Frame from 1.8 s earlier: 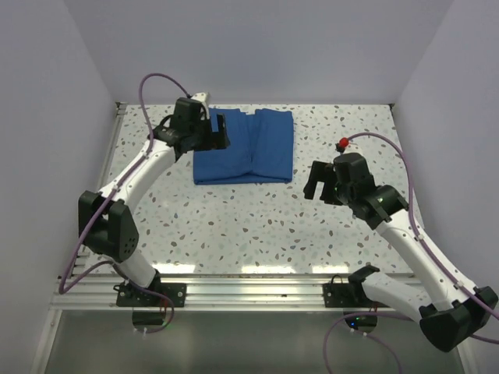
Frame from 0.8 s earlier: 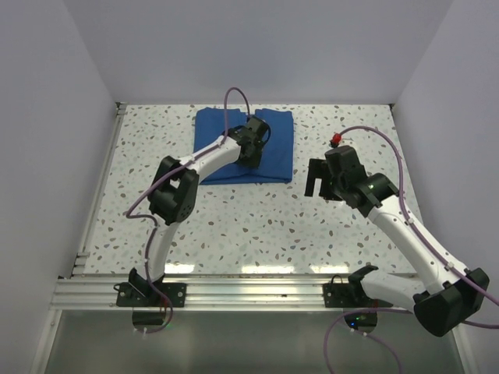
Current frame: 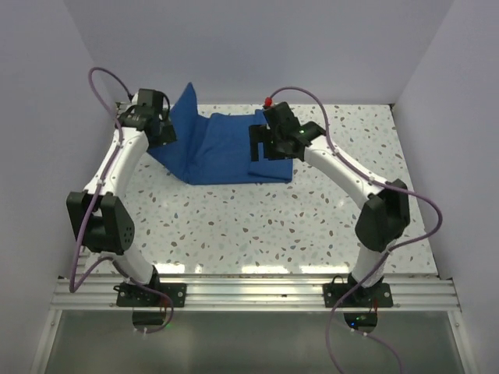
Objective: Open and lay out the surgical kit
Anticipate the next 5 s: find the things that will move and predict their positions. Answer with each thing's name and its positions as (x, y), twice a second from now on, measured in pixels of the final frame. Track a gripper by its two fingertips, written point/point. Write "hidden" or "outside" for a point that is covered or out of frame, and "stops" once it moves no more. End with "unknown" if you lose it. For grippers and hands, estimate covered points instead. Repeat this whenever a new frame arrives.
blue surgical drape: (222, 146) (217, 148) (216, 149) (228, 149) (237, 150) stops
robot's left gripper: (142, 149)/(168, 142) (142, 174)/(169, 168) (144, 174)/(171, 168) (152, 180)/(176, 175) (153, 184)/(177, 180) (153, 189)/(177, 185) (152, 191)/(177, 186) (149, 199)/(175, 195) (148, 202)/(173, 198) (146, 202)/(172, 198) (146, 179)/(172, 174)
robot's right gripper: (253, 157)/(278, 155) (240, 169)/(258, 166) (255, 169)/(255, 169) (324, 160)/(324, 160) (336, 167)/(360, 174) (317, 110)/(334, 119) (309, 122)/(323, 130) (317, 111)/(330, 118) (316, 119)/(323, 122) (320, 121)/(320, 121) (302, 112)/(302, 112)

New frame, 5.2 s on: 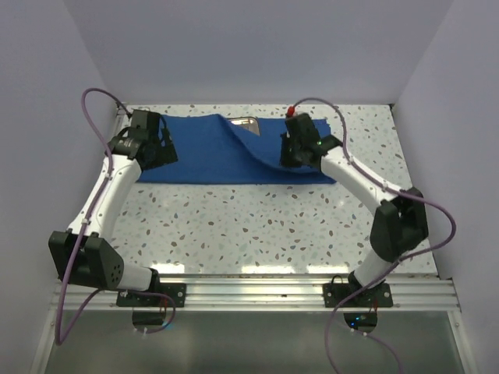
blue surgical drape: (235, 150) (229, 197) (231, 203) (231, 203) (231, 203) (231, 203) (236, 194) (239, 191) stops
steel instrument tray: (233, 132) (235, 142) (234, 143) (234, 143) (234, 143) (234, 143) (234, 137) (239, 134) stops
robot's left gripper: (144, 167)/(170, 159) (136, 153)/(163, 140) (134, 173)/(162, 159) (130, 157)/(154, 145) (131, 159)/(150, 148) (140, 155)/(153, 147) (146, 143)/(146, 143) (134, 140)/(154, 129) (169, 117)/(185, 110) (201, 131)/(211, 127) (201, 135)/(210, 132)
robot's right gripper: (282, 161)/(283, 161) (321, 240)/(346, 242) (319, 228)/(349, 232) (329, 179)/(354, 191) (325, 166)/(346, 177) (330, 168)/(336, 171) (329, 143)/(329, 143) (329, 148)/(349, 158) (287, 122)/(304, 128) (273, 138)/(283, 142) (272, 136)/(281, 139)

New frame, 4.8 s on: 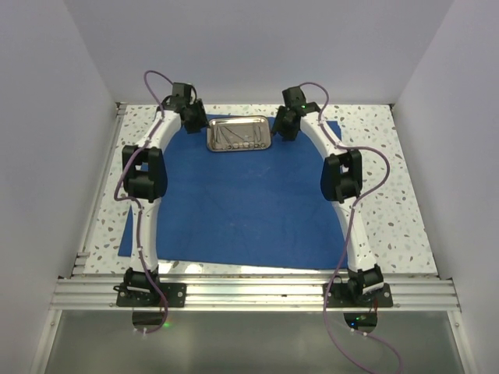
steel instrument tray: (239, 134) (239, 134) (240, 135) (246, 143) (276, 151) (284, 150) stops
ring-handled steel clamp: (257, 137) (257, 137) (258, 139) (264, 147) (294, 155) (302, 154) stops
thin steel tweezers: (216, 135) (216, 135) (217, 136) (224, 141) (253, 149) (262, 148) stops
broad steel tweezers: (219, 136) (219, 136) (220, 137) (228, 142) (256, 150) (265, 149) stops
steel surgical scissors: (239, 137) (239, 137) (240, 139) (246, 146) (274, 154) (283, 153) (284, 153) (284, 152) (286, 151) stops
small ring-handled steel forceps: (228, 139) (228, 139) (229, 141) (236, 147) (265, 156) (273, 155) stops
robot's left gripper: (201, 131)/(210, 127) (199, 141)/(206, 138) (181, 144)/(188, 142) (172, 146)/(174, 145) (172, 146)/(174, 145) (166, 148)/(178, 144) (187, 153)/(209, 148) (179, 169)/(201, 164) (177, 170)/(200, 166) (173, 168)/(197, 165) (173, 168)/(196, 165)
robot's right gripper: (273, 135)/(282, 139) (266, 136)/(275, 138) (270, 142)/(271, 142) (276, 155)/(276, 155) (311, 163)/(311, 163) (312, 147)/(332, 152) (288, 134)/(304, 137) (294, 150)/(307, 152) (299, 155)/(306, 156) (302, 156)/(303, 156) (300, 144)/(301, 144)

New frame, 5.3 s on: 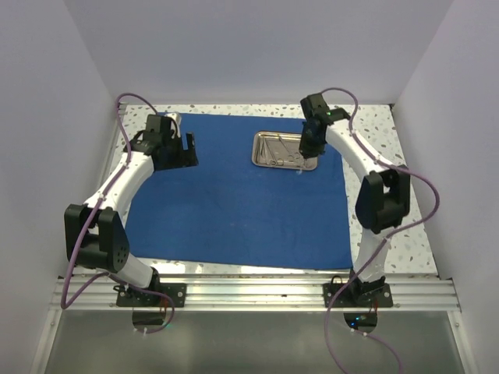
ring-handled steel clamp: (302, 160) (296, 181) (296, 182) (296, 181) (298, 184) (309, 204) (308, 231) stops
robot's left gripper: (174, 166)/(197, 163) (182, 154)/(204, 151) (185, 152)/(207, 150) (182, 153)/(205, 151) (182, 154)/(205, 152) (200, 147)/(222, 146) (248, 136)/(265, 135) (260, 144)/(271, 144) (262, 146)/(272, 146) (266, 145)/(267, 145) (265, 143)/(267, 143)
robot's right gripper: (305, 157)/(305, 158) (304, 217)/(312, 218) (286, 172)/(305, 174) (293, 174)/(302, 175) (297, 176)/(298, 176) (310, 203)/(310, 203) (298, 211)/(324, 216) (304, 200)/(329, 204) (306, 203)/(330, 206) stops

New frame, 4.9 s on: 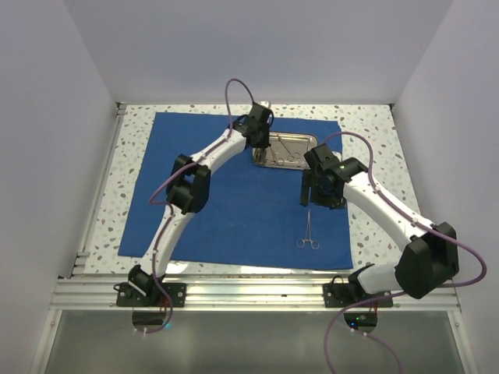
thin steel tweezers: (262, 148) (260, 140) (254, 160) (254, 161) (254, 161) (254, 161) (255, 161) (256, 161) (251, 164) (223, 198) (222, 211)
broad steel tweezers: (264, 149) (263, 141) (274, 162) (274, 162) (274, 162) (274, 162) (274, 161) stops
robot's left gripper: (265, 145)/(267, 145) (263, 129)/(266, 129) (265, 138)/(271, 138) (245, 147)/(263, 151) (254, 139)/(269, 144) (254, 146)/(268, 151) (257, 159)/(269, 164) (262, 160)/(262, 160) (260, 150)/(260, 150) (207, 205)/(226, 209) (200, 208)/(222, 211)
robot's right gripper: (306, 204)/(329, 207) (300, 193)/(322, 196) (300, 194)/(323, 197) (300, 196)/(323, 198) (299, 197)/(321, 199) (299, 199)/(322, 201) (300, 201)/(323, 203) (300, 201)/(323, 203) (294, 190)/(317, 192) (272, 152)/(292, 159) (272, 150)/(287, 158)

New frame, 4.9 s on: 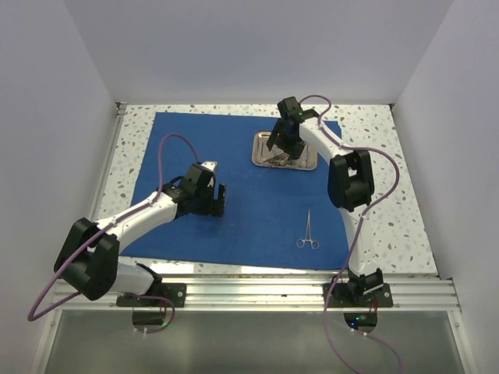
broad steel tweezers: (276, 158) (277, 158) (275, 159) (239, 176) (216, 200) stops
robot's left gripper: (200, 209)/(222, 211) (198, 208)/(221, 210) (192, 204)/(215, 205) (167, 163)/(194, 160) (156, 162)/(182, 156) (158, 162)/(184, 156) (160, 169)/(186, 164) (161, 171)/(187, 165) (163, 170)/(188, 164) (177, 152)/(203, 148) (222, 133)/(245, 132)
robot's right gripper: (271, 150)/(288, 158) (280, 154)/(284, 156) (283, 152)/(283, 152) (232, 175)/(232, 175) (215, 191)/(236, 199) (256, 132)/(278, 139) (270, 140)/(289, 141) (278, 142)/(292, 144) (286, 142)/(288, 142) (287, 140)/(287, 140) (299, 135)/(299, 135)

